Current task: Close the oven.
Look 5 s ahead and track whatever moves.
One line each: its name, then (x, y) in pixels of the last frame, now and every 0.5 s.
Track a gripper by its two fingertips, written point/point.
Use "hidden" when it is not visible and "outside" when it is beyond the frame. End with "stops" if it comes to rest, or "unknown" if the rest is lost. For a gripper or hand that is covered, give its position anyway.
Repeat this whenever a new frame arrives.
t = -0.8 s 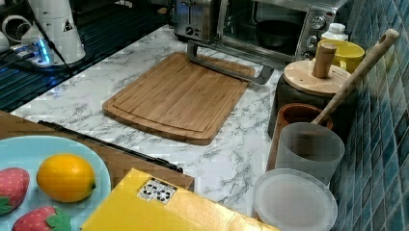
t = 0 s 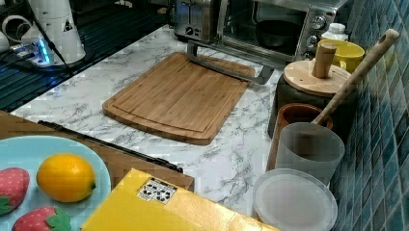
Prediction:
toaster oven glass door: (236, 57) (236, 57) (236, 57) (236, 57) (236, 57) (236, 57) (236, 57) (236, 57) (238, 54) (240, 50) (243, 47)
black robot gripper: outside outside (204, 33)/(208, 31) (205, 45)/(210, 42) (208, 65)/(212, 62) (209, 71)/(213, 67) (216, 69)/(220, 66) (223, 67)/(227, 65) (227, 60)/(232, 57) (231, 51)/(235, 48) (235, 41)/(238, 40)

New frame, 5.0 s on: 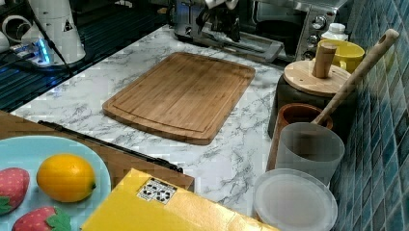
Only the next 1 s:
toaster oven glass door: (243, 47) (248, 38) (254, 30)
black robot gripper: (235, 41)/(238, 40) (241, 31)/(245, 30) (245, 25)/(249, 24)

